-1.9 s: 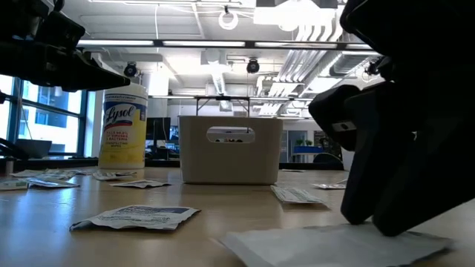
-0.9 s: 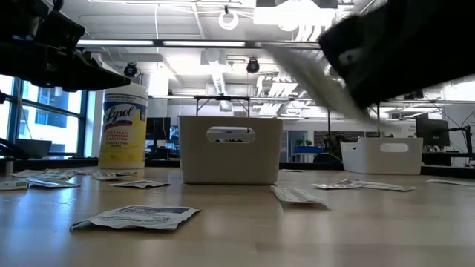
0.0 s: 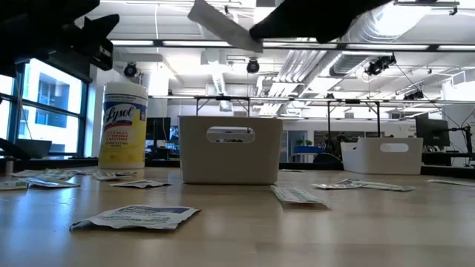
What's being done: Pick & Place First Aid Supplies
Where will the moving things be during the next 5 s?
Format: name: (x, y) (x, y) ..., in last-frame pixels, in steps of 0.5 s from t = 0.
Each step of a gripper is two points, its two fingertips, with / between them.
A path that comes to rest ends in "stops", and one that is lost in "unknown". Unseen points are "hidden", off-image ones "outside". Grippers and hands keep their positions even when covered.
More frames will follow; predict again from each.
large white gauze packet: (226, 26) (234, 29) (253, 33) (259, 37) (253, 43) (228, 31) (182, 0) hidden hidden hidden hidden
robot's left gripper: (115, 23)/(96, 7) (183, 41)/(173, 24) (236, 43)/(229, 19) (238, 31)/(232, 6) (243, 53)/(242, 41) (229, 33)/(229, 33) outside outside outside outside outside
robot's right gripper: (252, 34)/(252, 34) (255, 35)/(255, 35) (278, 37)/(278, 37) (283, 41)/(283, 41) (278, 42)/(278, 42) (296, 5)/(298, 2) outside (301, 32)/(304, 30) (288, 53)/(290, 51) (288, 53)/(290, 52) (288, 67)/(287, 68)

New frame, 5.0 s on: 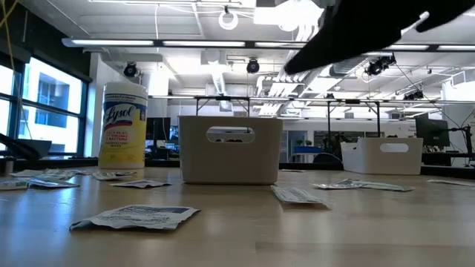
wrapped adhesive bandage: (298, 196) (297, 193) (292, 192) (285, 193) (289, 192) (289, 192) (275, 167) (250, 103) (227, 48) (206, 25) (168, 10)
robot's left gripper: outside (42, 21)/(28, 21) (103, 36)/(99, 38) (111, 29)/(108, 30) (121, 20)/(119, 22) (129, 13)/(128, 14) (155, 69)/(152, 72) (211, 66)/(204, 71) (220, 58)/(212, 60) (220, 63)/(219, 63) (133, 18)/(133, 18)
robot's right gripper: (288, 71)/(287, 73) (312, 197)/(302, 190) (303, 194)/(296, 188) (291, 207)/(286, 200) (288, 199)/(285, 195) (293, 208)/(289, 201) (289, 169)/(288, 169) (250, 31)/(250, 31) outside outside outside

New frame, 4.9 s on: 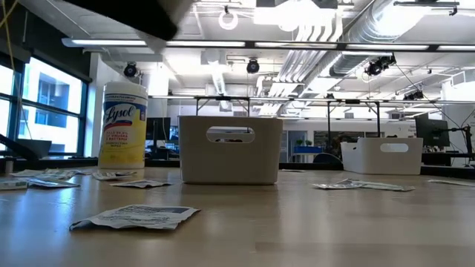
robot's left gripper: (171, 32)/(170, 32) outside outside outside outside outside outside outside outside (40, 80)/(33, 77) (34, 140)/(27, 142)

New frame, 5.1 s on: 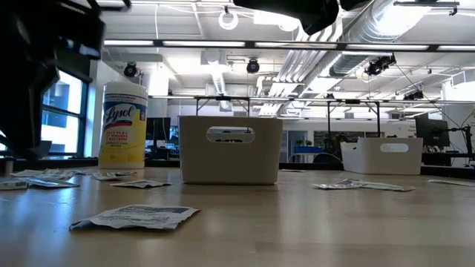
shiny foil sachet: (51, 182) (51, 182) (52, 183) (54, 184) (61, 184) (76, 183) (91, 182) stops
robot's left gripper: (32, 147)/(26, 149) (21, 169)/(12, 171) outside (10, 197)/outside (16, 182)/(16, 182) outside outside outside outside outside (80, 67)/(75, 67)
robot's right gripper: outside outside outside outside outside/(234, 0) outside/(236, 4) outside/(237, 8) (231, 3)/(231, 17) outside/(231, 13) (230, 5)/(232, 19) (231, 2)/(232, 18)

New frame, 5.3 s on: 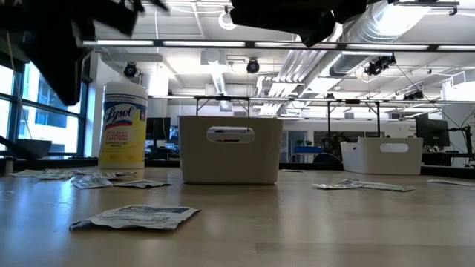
printed ointment sachet: (56, 175) (56, 175) (56, 175) (56, 175) (57, 176) (73, 157) hidden hidden hidden hidden hidden
printed ointment sachet: (108, 176) (108, 176) (108, 176) (108, 176) (108, 176) (129, 176) (134, 177) stops
robot's left gripper: (75, 104)/(73, 107) (59, 158)/(57, 162) (62, 171)/(62, 179) (64, 178)/(66, 185) (62, 191)/(62, 193) (91, 161)/(91, 161) outside outside outside outside outside
robot's right gripper: (231, 2)/(232, 17) (233, 10)/(234, 24) (234, 10)/(234, 24) (234, 11)/(234, 25) (237, 20)/(237, 33) (237, 22)/(237, 34) (238, 23)/(238, 36) (238, 23)/(238, 36) (237, 24)/(238, 36) (234, 29)/(235, 41) (233, 28)/(234, 40)

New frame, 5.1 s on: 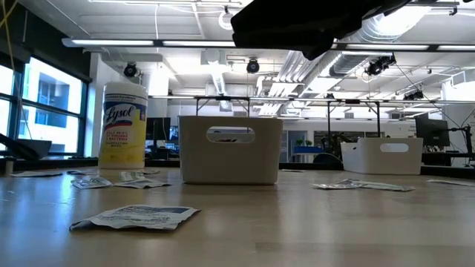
printed ointment sachet: (134, 177) (134, 177) (134, 177) (134, 177) (133, 177) (132, 177) (123, 156) (108, 128) hidden hidden hidden
robot's left gripper: outside (95, 78)/(94, 76) (128, 141)/(131, 140) (123, 168)/(127, 168) (125, 173)/(129, 174) (127, 177)/(130, 178) (128, 166)/(128, 166) (74, 74)/(74, 74) outside outside outside
robot's right gripper: (232, 28)/(234, 40) (232, 26)/(233, 39) (233, 23)/(233, 37) (233, 25)/(234, 39) (233, 25)/(234, 39) (234, 27)/(234, 41) (235, 30)/(236, 43) (238, 36)/(238, 48) (235, 38)/(236, 50) (232, 38)/(234, 50) (232, 36)/(233, 49)

